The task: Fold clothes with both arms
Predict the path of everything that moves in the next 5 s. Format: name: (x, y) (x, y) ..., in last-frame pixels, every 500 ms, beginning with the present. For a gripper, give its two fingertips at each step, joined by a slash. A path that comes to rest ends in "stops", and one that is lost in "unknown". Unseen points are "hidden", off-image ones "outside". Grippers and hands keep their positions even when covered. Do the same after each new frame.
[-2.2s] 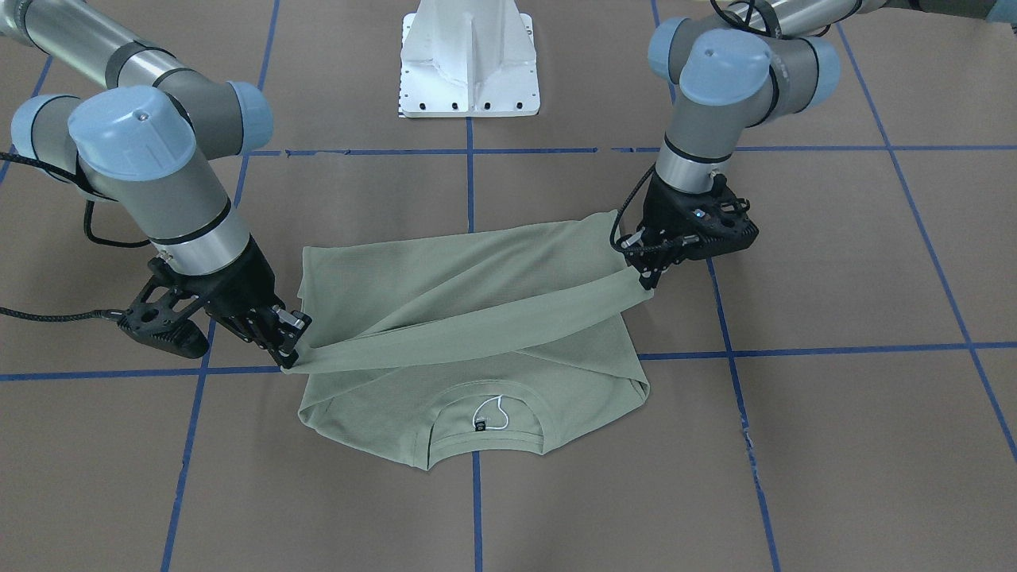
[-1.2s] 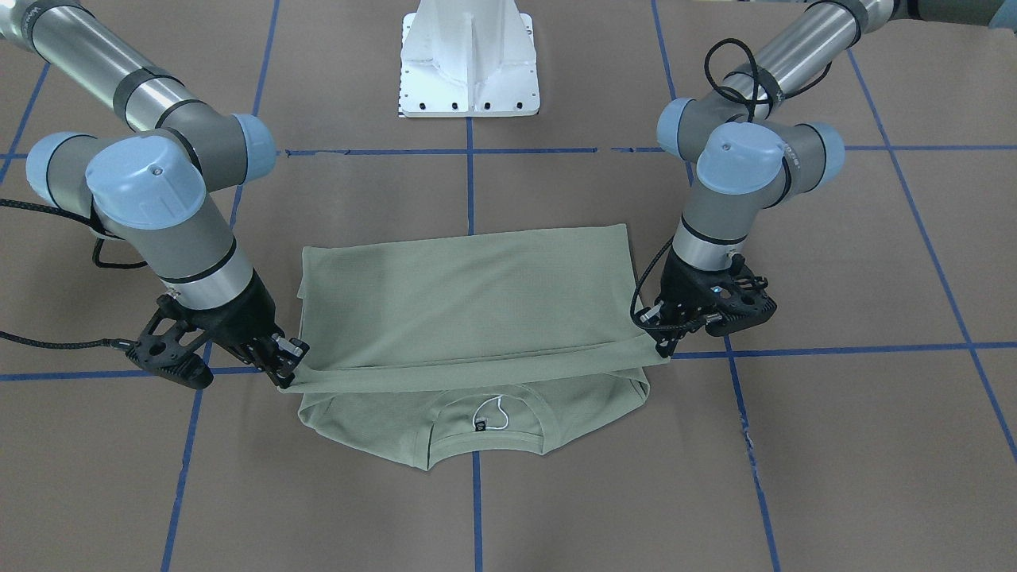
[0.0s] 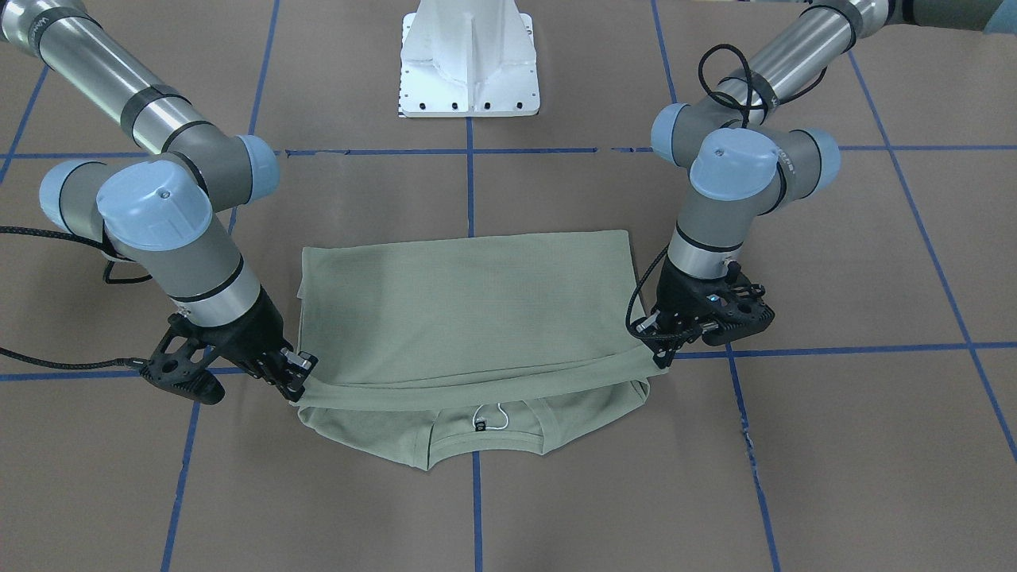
sage green T-shirt: (472, 338) (472, 338) (472, 338) (472, 338) (472, 338) (461, 332) (443, 320) (425, 308) (389, 266) (349, 219) (335, 202)
robot's left gripper: (661, 364)/(660, 364) (669, 361)/(649, 367) (685, 347)/(634, 362) (683, 342)/(631, 355) (682, 341)/(630, 354) (683, 341)/(630, 354) (682, 340)/(630, 353) (681, 339)/(628, 351) (684, 334)/(631, 346) (687, 329)/(634, 340) (641, 295)/(589, 301)
robot's right gripper: (297, 396)/(296, 395) (318, 395)/(292, 388) (337, 347)/(284, 341) (329, 276)/(279, 274) (336, 263)/(288, 262) (334, 262)/(305, 261) (319, 259)/(317, 259) (288, 217)/(286, 217) (265, 120)/(264, 120) (272, 54)/(253, 56) (295, 75)/(249, 79)

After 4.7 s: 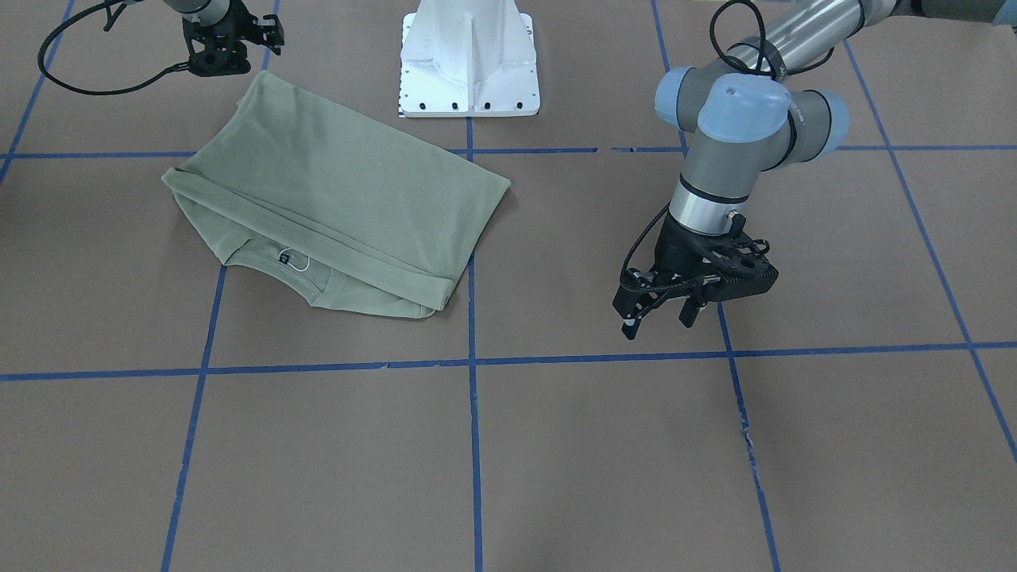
sage green T-shirt: (335, 202) (335, 202) (335, 202) (335, 202) (335, 202) (337, 203) (341, 206) (361, 218) (406, 244) (428, 282) (449, 321)
robot's left gripper: (681, 325)/(628, 335) (607, 267)/(557, 272) (534, 201)/(492, 214) (518, 177)/(479, 194) (514, 176)/(481, 191) (499, 182)/(490, 186) (497, 188)/(496, 189) (521, 225)/(520, 226) (565, 285)/(563, 285) (603, 354)/(602, 355) (575, 433)/(573, 433)
robot's right gripper: (278, 53)/(250, 56) (298, 94)/(251, 98) (288, 124)/(241, 130) (288, 128)/(241, 134) (287, 129)/(241, 135) (286, 130)/(239, 136) (285, 134)/(238, 139) (281, 139)/(234, 144) (281, 141)/(234, 146) (292, 139)/(245, 146) (295, 141)/(248, 148)

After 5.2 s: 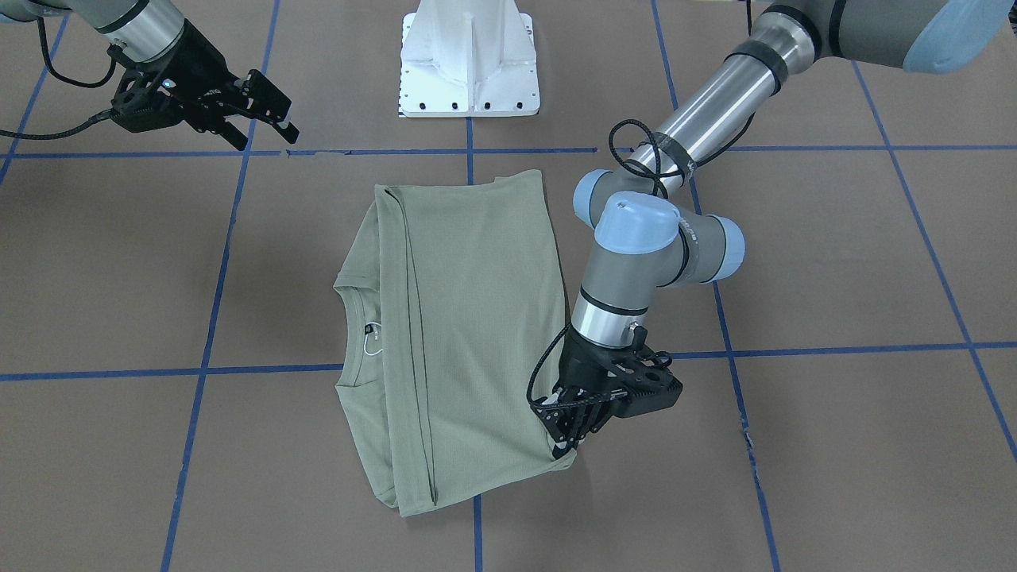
sage green T-shirt: (459, 338) (465, 352) stops
robot's left gripper: (562, 459)/(560, 459) (570, 483)/(542, 486) (598, 472)/(536, 476) (637, 418)/(581, 418) (682, 355)/(624, 348) (690, 324)/(632, 315) (689, 322)/(632, 314) (688, 322)/(630, 313) (687, 321)/(630, 313) (685, 321)/(628, 312) (680, 320)/(622, 310)
robot's right gripper: (295, 141)/(248, 148) (293, 144)/(246, 150) (291, 156)/(243, 161) (326, 192)/(273, 198) (398, 231)/(341, 238) (437, 229)/(383, 237) (427, 220)/(375, 228) (421, 215)/(370, 224) (415, 214)/(364, 223) (399, 219)/(347, 227) (344, 217)/(290, 226)

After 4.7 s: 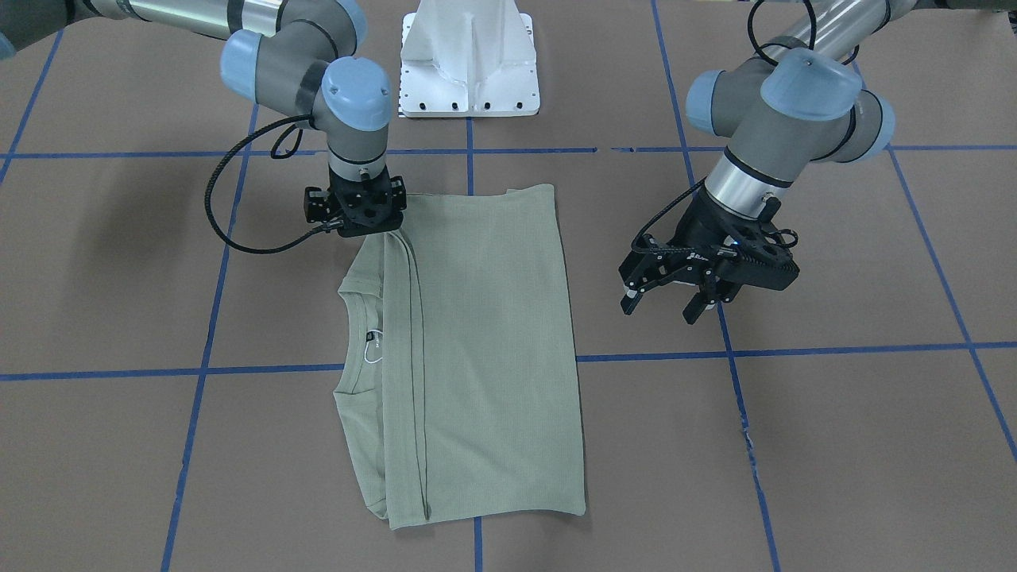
robot's right gripper: (382, 221)/(330, 229) (340, 216)/(284, 225) (395, 234)/(340, 247) (416, 249)/(369, 263) (416, 246)/(387, 255) (409, 249)/(397, 253) (406, 249)/(402, 251) (392, 249)/(391, 249) (368, 250)/(367, 250) (344, 247)/(343, 247) (366, 247)/(330, 256)

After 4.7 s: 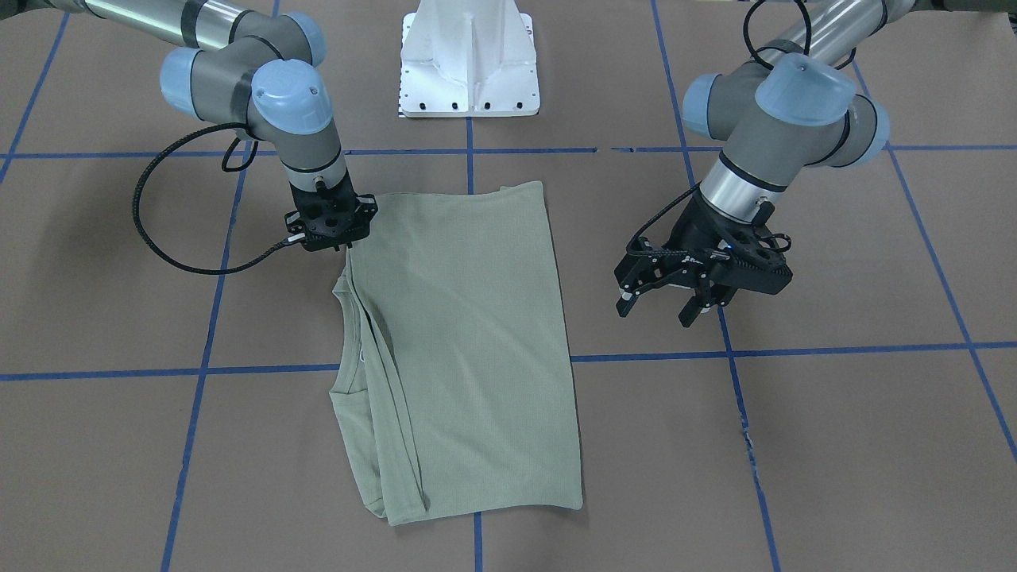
robot's left gripper: (679, 324)/(622, 314) (680, 324)/(622, 314) (682, 326)/(624, 316) (683, 327)/(626, 318) (683, 327)/(627, 317) (681, 326)/(625, 315) (680, 326)/(623, 315) (678, 325)/(621, 314) (668, 315)/(611, 300) stops
robot's right gripper: (346, 246)/(341, 247) (381, 252)/(329, 265) (403, 306)/(345, 318) (405, 351)/(347, 363) (400, 358)/(342, 371) (384, 367)/(325, 380) (368, 375)/(308, 387) (339, 381)/(277, 395) (374, 380)/(311, 397) (404, 359)/(346, 377) (398, 359)/(341, 376)

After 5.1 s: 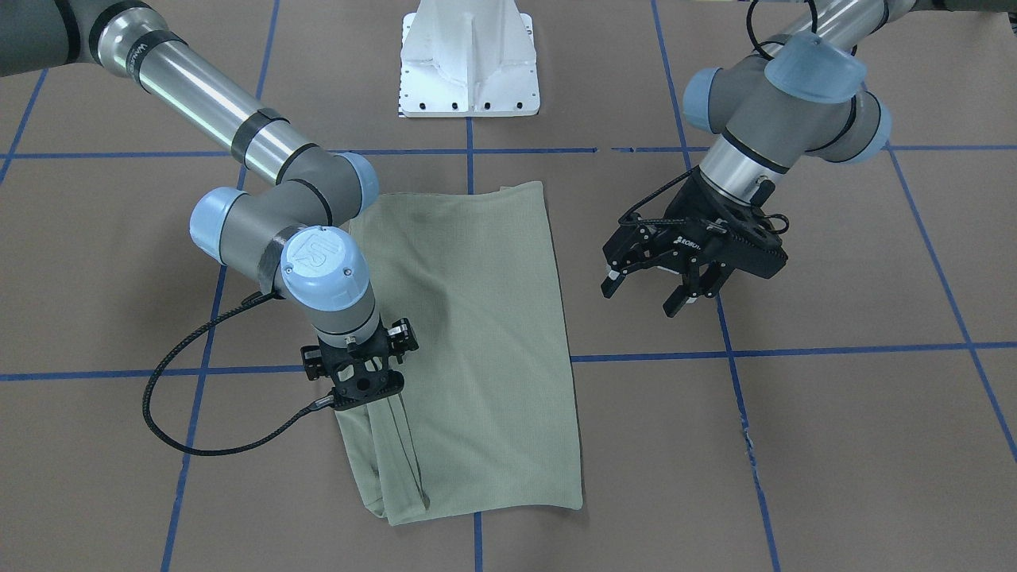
robot's right gripper: (397, 359)/(340, 377) (377, 371)/(319, 389) (336, 389)/(276, 408) (364, 402)/(301, 423) (402, 402)/(342, 423) (398, 407)/(364, 420) (395, 423)/(382, 429) (394, 427)/(390, 429) (376, 442)/(376, 443) (334, 460)/(332, 461) (356, 452)/(304, 473)

